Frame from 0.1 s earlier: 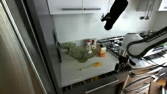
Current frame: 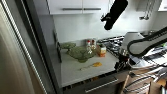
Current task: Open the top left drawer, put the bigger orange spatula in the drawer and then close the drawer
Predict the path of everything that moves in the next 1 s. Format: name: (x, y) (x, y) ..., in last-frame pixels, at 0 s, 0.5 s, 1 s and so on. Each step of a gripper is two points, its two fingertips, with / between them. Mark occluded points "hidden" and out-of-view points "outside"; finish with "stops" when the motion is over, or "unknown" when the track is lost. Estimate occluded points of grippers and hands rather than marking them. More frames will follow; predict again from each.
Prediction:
gripper: (121, 69)/(116, 72) (120, 64)/(115, 67) (118, 65)/(113, 68)

